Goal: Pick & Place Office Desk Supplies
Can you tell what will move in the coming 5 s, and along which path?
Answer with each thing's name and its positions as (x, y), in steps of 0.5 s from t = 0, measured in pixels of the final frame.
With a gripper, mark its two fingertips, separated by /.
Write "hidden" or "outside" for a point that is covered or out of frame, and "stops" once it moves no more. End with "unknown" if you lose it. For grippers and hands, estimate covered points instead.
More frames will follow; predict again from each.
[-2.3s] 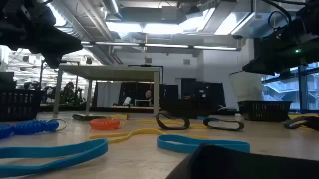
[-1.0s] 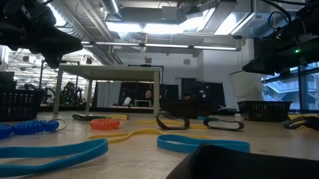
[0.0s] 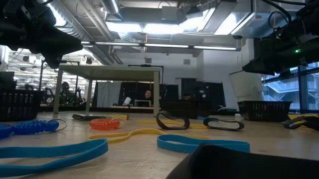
robot's left gripper: (83, 48)/(81, 45) (83, 48)/(81, 45) (83, 48)/(81, 45) (83, 48)/(81, 45) (83, 48)/(81, 45) (83, 49)/(81, 45) (84, 45)/(82, 42) (87, 27)/(85, 23) (88, 25)/(86, 21) (88, 21)/(83, 11) (94, 17)/(91, 8)
robot's right gripper: (242, 69)/(244, 71) (242, 69)/(244, 71) (242, 69)/(244, 71) (242, 69)/(244, 71) (242, 69)/(244, 70) (240, 68)/(241, 70) (239, 64)/(239, 67) (238, 59)/(238, 63) (239, 66)/(239, 69) stops

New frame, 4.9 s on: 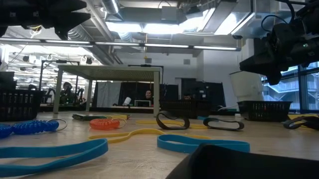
orange coil keychain: (106, 124) (106, 124) (106, 124) (106, 124) (107, 124) (109, 123) (121, 117) (106, 65) (47, 60) (9, 85) (8, 108)
robot's left gripper: (92, 16)/(88, 7) (104, 20)/(101, 11) (123, 34)/(120, 27) (115, 93)/(106, 93) (117, 123)/(107, 125) (109, 133)/(103, 136) (121, 121)/(120, 121) (114, 58)/(114, 57) (37, 49)/(37, 49) (9, 79)/(7, 79) (10, 77)/(4, 78)

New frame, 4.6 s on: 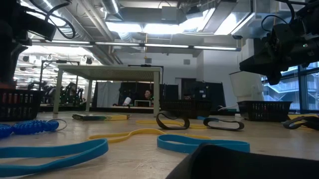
orange coil keychain: (7, 93) (8, 114) stops
blue coil keychain: (36, 127) (36, 127) (36, 127) (39, 126) (42, 126) (55, 88) (70, 40) (71, 12) (31, 54) (15, 94) (10, 111)
robot's left gripper: (8, 79)/(6, 80) (17, 72)/(11, 72) (76, 72)/(66, 65) (58, 124)/(39, 126) (58, 129)/(48, 131) (89, 89)/(88, 89) (114, 8)/(113, 8) (74, 18)/(73, 18) (34, 48)/(34, 48) (14, 76)/(13, 76) (59, 52)/(54, 44)

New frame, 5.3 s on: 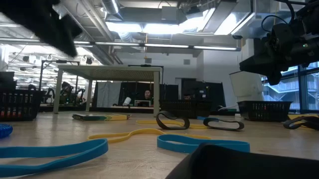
blue coil keychain: (2, 131) (2, 131) (9, 133) (151, 44) hidden (138, 11) hidden (93, 51) (30, 81) (22, 95) (13, 110)
robot's left gripper: (75, 59)/(59, 49) (27, 131)/outside (25, 141)/(22, 141) (144, 39)/(143, 39) outside (124, 0)/(125, 0) outside (92, 47)/(92, 46) (23, 73)/(23, 73) (15, 76)/(15, 76) (17, 41)/(3, 23)

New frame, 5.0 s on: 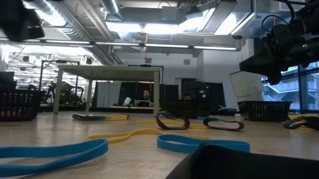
green coil keychain: hidden hidden hidden hidden hidden (104, 62) (143, 32) (182, 1) hidden (148, 29) (87, 54)
robot's left gripper: (17, 41)/(3, 23) outside outside outside outside (64, 69)/(63, 69) (163, 21)/(163, 21) outside outside (172, 22)/(172, 21) (91, 46)/(91, 45)

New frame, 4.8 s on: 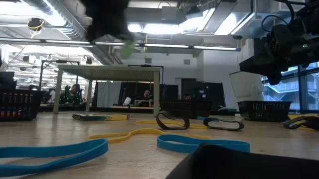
green coil keychain: (126, 47) (27, 64) (19, 96) (15, 109) (15, 109) (15, 109) (15, 107) (16, 105) hidden hidden hidden
black plastic basket: (14, 105) (14, 105) (14, 105) (14, 105) (14, 105) (14, 105) (18, 103) (43, 84) (96, 43) (132, 39) (110, 51)
robot's left gripper: (130, 43)/(130, 42) (36, 60)/(36, 60) (20, 68)/(22, 69) (38, 69)/(38, 66) (29, 82)/(27, 83) (17, 97)/(12, 101) (16, 101)/(16, 101) (17, 78)/(16, 78) (89, 32)/(88, 32) (128, 36)/(127, 36) (105, 47)/(105, 47)

